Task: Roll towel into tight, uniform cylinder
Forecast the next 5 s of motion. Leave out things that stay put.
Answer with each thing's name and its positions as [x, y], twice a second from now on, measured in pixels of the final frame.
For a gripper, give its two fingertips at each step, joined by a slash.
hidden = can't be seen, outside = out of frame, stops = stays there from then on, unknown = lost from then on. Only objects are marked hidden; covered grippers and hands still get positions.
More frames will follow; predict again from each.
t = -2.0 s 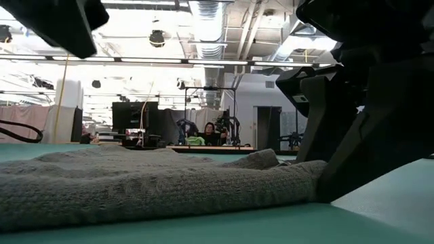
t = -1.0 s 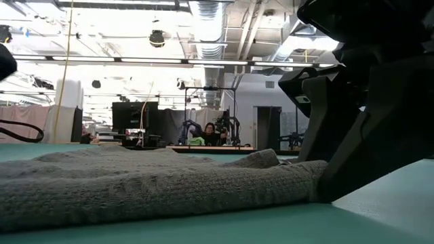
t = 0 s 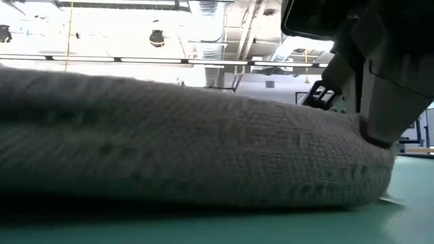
grey woven towel: [183, 146] [168, 168] [151, 175] [158, 175] [157, 174] [165, 183] [174, 188] [182, 187] [191, 192] [196, 192] [201, 191]
left gripper: outside outside outside [138, 15]/[104, 53] [237, 108]/[209, 116] [215, 176]/[190, 160] [192, 198]/[186, 176] [208, 202]/[195, 179] [239, 207]/[215, 182] [250, 196]/[225, 178] [217, 63]/[196, 58]
right gripper: [378, 142]/[354, 136] [340, 140]/[325, 136] [318, 173]/[306, 163] [333, 174]/[319, 164] [331, 172]/[318, 164] [342, 170]/[327, 162] [365, 168]/[342, 158] [389, 122]/[363, 109] [407, 99]/[366, 79] [401, 196]/[335, 155] [419, 195]/[367, 166]

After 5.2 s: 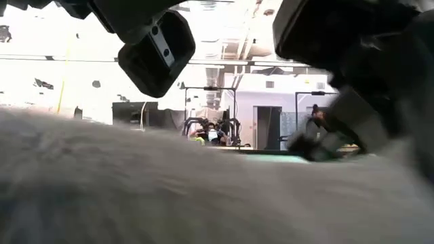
grey woven towel: [203, 190] [197, 182] [203, 194] [212, 196] [200, 193] [190, 190] [190, 190] [187, 190] [175, 185] [192, 164] [189, 154]
left gripper: [200, 0]/[180, 0] [273, 114]/[244, 125] [241, 183]/[220, 173] [225, 195]/[209, 178] [228, 194]/[211, 177] [233, 191]/[214, 175] [235, 191]/[215, 175] [231, 185]/[213, 170] [209, 156]/[201, 144] [251, 67]/[221, 75] [283, 96]/[252, 110]
right gripper: [433, 186]/[387, 166] [433, 173]/[387, 156] [397, 191]/[356, 166] [401, 190]/[356, 166] [393, 168]/[356, 151] [391, 149]/[352, 134] [404, 139]/[343, 122] [422, 177]/[346, 151] [363, 195]/[336, 173] [417, 165]/[411, 147] [412, 172]/[385, 155]

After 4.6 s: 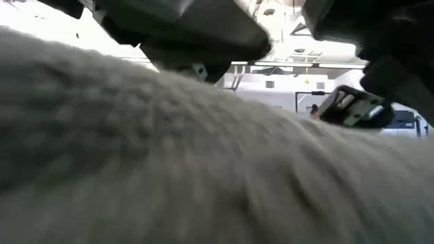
grey woven towel: [197, 159] [186, 152] [194, 178] [196, 179] [196, 176] [211, 177] [226, 178] [237, 179] [237, 179] [234, 176] [232, 175]
left gripper: [263, 46]/[227, 60] [288, 108]/[258, 122] [261, 171]/[237, 163] [277, 176]/[250, 166] [293, 176]/[264, 165] [315, 172]/[280, 162] [338, 169]/[296, 159] [347, 169]/[302, 157] [304, 175]/[270, 160] [271, 148]/[240, 151] [266, 141]/[234, 149]
right gripper: [433, 156]/[431, 139] [407, 176]/[373, 159] [407, 166]/[374, 157] [419, 118]/[382, 131] [429, 112]/[386, 105] [404, 129]/[367, 121] [378, 146]/[348, 136] [358, 159]/[334, 149] [351, 149]/[328, 147] [321, 120]/[308, 140] [354, 108]/[325, 125]

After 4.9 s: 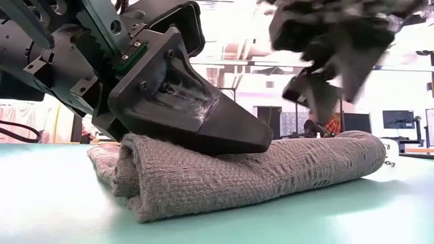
grey woven towel: [232, 175] [232, 175] [231, 173] [235, 169] [227, 167] [220, 170] [219, 173] [217, 176] [207, 177] stops
left gripper: [266, 141]/[234, 149] [266, 140]/[234, 149] [265, 140]/[234, 147] [251, 117]/[222, 130] [207, 49]/[181, 62] [163, 52]/[146, 54] [127, 115]/[123, 106] [90, 179]/[101, 157] [19, 206]/[36, 179] [0, 204]/[3, 177] [0, 201]/[0, 174]
right gripper: [349, 100]/[323, 122] [372, 141]/[332, 137] [368, 169]/[343, 154] [393, 166]/[367, 152] [415, 170]/[380, 153] [409, 176]/[375, 158] [399, 176]/[367, 158] [389, 175]/[359, 159] [376, 167]/[346, 152] [368, 115]/[323, 122] [239, 121]/[218, 120]

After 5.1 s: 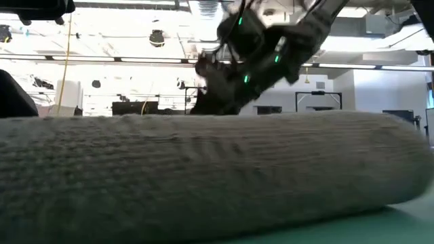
grey woven towel: [207, 174] [172, 167] [170, 163] [172, 165] [180, 166] [182, 171] [176, 174] [180, 165] [180, 175] [156, 165] [157, 165]
left gripper: [0, 200]/[0, 173] [0, 181]/[0, 158] [0, 171]/[0, 153] [0, 169]/[1, 152] [0, 186]/[3, 165] [0, 199]/[0, 176] [0, 193]/[0, 173] [0, 169]/[0, 156] [0, 129]/[0, 125] [0, 112]/[31, 119] [4, 125]/[37, 130]
right gripper: [207, 125]/[193, 121] [208, 129]/[197, 124] [233, 107]/[217, 104] [327, 60]/[293, 43] [371, 19]/[330, 15] [312, 89]/[267, 89] [332, 203]/[281, 152] [322, 190]/[309, 163] [298, 176]/[285, 157] [253, 166]/[252, 152] [248, 152]/[256, 145]

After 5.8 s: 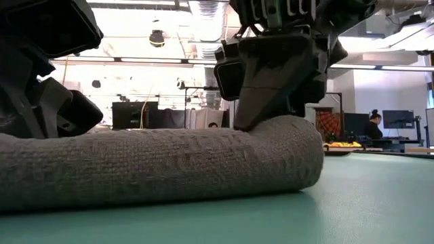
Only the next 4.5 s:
grey woven towel: [159, 166] [159, 166] [157, 164] [154, 164] [153, 164] [153, 162] [159, 163] [174, 169] [188, 171] [173, 152]
left gripper: [10, 146]/[46, 148] [7, 142]/[44, 146] [6, 140]/[44, 143] [5, 139]/[44, 142] [29, 104]/[64, 117] [22, 105]/[47, 115] [1, 139]/[23, 137] [3, 163]/[36, 156] [1, 177]/[21, 165] [0, 145]/[3, 142]
right gripper: [241, 129]/[261, 134] [261, 88]/[273, 112] [266, 103]/[247, 106] [268, 149]/[241, 131] [261, 174]/[250, 151] [254, 167]/[253, 151] [259, 156]/[260, 145] [279, 138]/[280, 136] [288, 91]/[269, 91] [274, 66]/[247, 67]

